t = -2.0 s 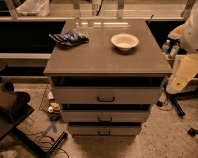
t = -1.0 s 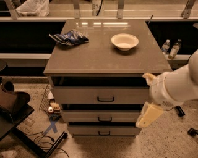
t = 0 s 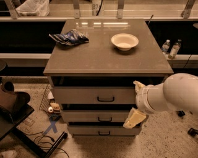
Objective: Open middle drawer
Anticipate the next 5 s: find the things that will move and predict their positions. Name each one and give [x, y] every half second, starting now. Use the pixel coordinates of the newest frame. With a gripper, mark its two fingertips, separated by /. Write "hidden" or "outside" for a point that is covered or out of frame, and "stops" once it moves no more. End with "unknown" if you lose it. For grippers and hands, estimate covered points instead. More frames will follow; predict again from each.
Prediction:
robot gripper: [134, 82]/[126, 127] [131, 95]/[123, 138] [126, 106]/[119, 147] [123, 109]/[120, 149] [122, 110]/[120, 147] [123, 110]/[122, 148] [122, 112]/[124, 148] [120, 115]/[122, 151] [117, 117]/[120, 152] [114, 118]/[116, 152] [108, 112]/[110, 145]

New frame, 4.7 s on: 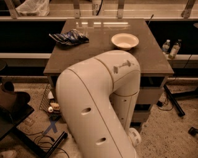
robot gripper: [112, 117]/[114, 150] [108, 111]/[109, 143] [105, 108]/[107, 137] [105, 113]/[106, 127] [105, 118]/[106, 121] [112, 117]/[113, 120] [119, 117]/[120, 120] [119, 116]/[119, 119] [119, 114]/[120, 117] [121, 113]/[122, 116] [123, 111]/[124, 114]

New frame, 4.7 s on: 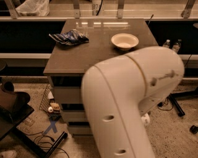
robot gripper: [122, 112]/[123, 115] [124, 111]/[124, 114] [125, 111]/[126, 114] [126, 112]/[127, 115] [127, 113]/[127, 116] [127, 113]/[127, 116] [127, 113]/[127, 116] [127, 113]/[127, 116] [127, 113]/[127, 116] [126, 113]/[127, 116] [124, 111]/[125, 114]

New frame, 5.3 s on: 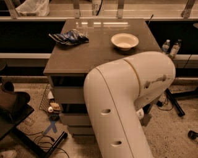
gray drawer with black handle: [105, 117] [105, 117] [105, 117] [105, 119] [105, 120] [105, 121] [105, 122] stops
robot gripper: [121, 109]/[122, 112] [125, 111]/[125, 114] [131, 115]/[131, 118] [133, 118]/[133, 121] [133, 119]/[134, 122] [136, 121]/[137, 124] [140, 124]/[140, 127] [143, 127]/[144, 130] [147, 136]/[147, 139] [146, 143]/[147, 147] [142, 135]/[143, 139]

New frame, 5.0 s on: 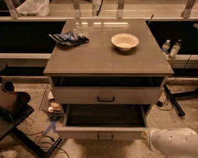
gray drawer with black handle: [105, 123] [105, 123] [105, 123] [105, 123] [105, 123] [106, 124] [105, 127] [106, 130] [106, 135] stops
robot gripper: [142, 135]/[143, 139] [133, 124]/[133, 128] [129, 117]/[129, 120] [131, 116]/[132, 120] [133, 119]/[134, 123] [136, 126]/[137, 129] [138, 134]/[139, 137] [140, 138]/[140, 141] [140, 146]/[141, 150] [138, 143]/[141, 151] [137, 139]/[141, 152]

